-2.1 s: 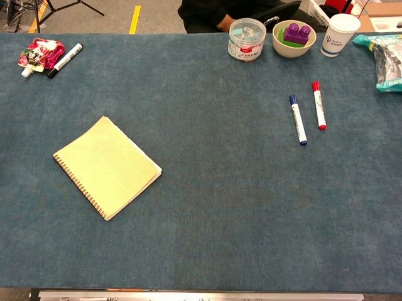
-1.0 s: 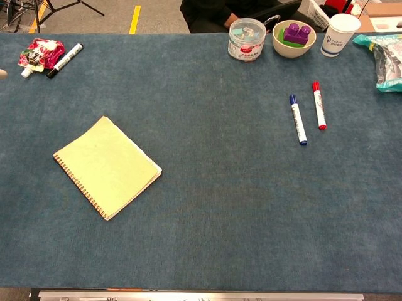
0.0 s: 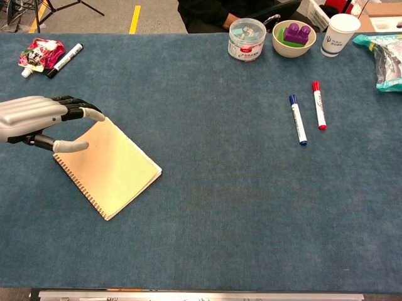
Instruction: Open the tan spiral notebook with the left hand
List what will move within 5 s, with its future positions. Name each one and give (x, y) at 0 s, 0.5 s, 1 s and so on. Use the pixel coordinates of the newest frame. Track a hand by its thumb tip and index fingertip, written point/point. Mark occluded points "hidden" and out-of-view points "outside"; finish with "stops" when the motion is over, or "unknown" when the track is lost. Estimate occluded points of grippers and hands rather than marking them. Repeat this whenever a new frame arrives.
tan spiral notebook: (107, 166) (107, 166) (106, 167) (98, 172) (89, 176) (89, 176) (89, 176) (89, 176) (90, 175) (89, 171) (82, 160)
left robot hand: (89, 145)/(104, 119) (108, 140)/(119, 117) (117, 145)/(123, 125) (97, 152)/(99, 136) (59, 161)/(67, 132) (47, 182)/(82, 131) (71, 208)/(113, 157) (94, 218)/(134, 168) (106, 211)/(142, 162) (115, 199)/(148, 150) (118, 173)/(148, 126)

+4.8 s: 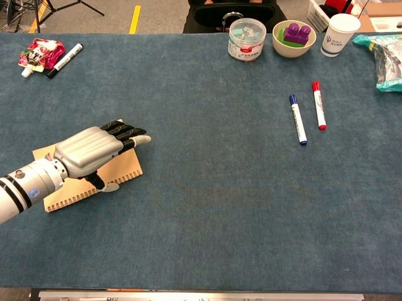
tan spiral notebook: (86, 166) (75, 152) (75, 152) (75, 152) (76, 153) (87, 159) (101, 161) stops
left robot hand: (119, 186)/(151, 139) (116, 152)/(143, 107) (91, 123)/(92, 86) (38, 145)/(34, 131) (43, 165)/(40, 150) (50, 181)/(48, 166) (62, 187)/(65, 169) (52, 165)/(74, 124) (45, 165)/(86, 124) (53, 174)/(98, 138) (59, 177)/(104, 143)

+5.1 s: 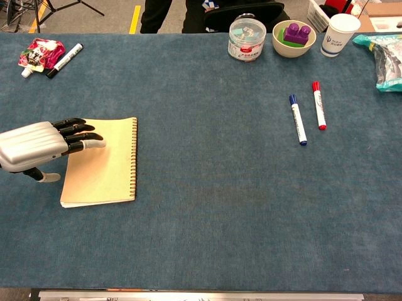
tan spiral notebook: (101, 161) (104, 161) (109, 160) (117, 156) (111, 155) (84, 152) (71, 150) (73, 154) (87, 160) (96, 164) (96, 164)
left robot hand: (60, 177)/(106, 144) (71, 179)/(115, 146) (79, 179)/(120, 148) (91, 172)/(125, 154) (90, 166)/(109, 163) (61, 156)/(78, 154) (53, 153)/(68, 152) (82, 158)/(96, 159) (124, 166)/(148, 169) (124, 164)/(165, 153) (54, 120)/(81, 80)

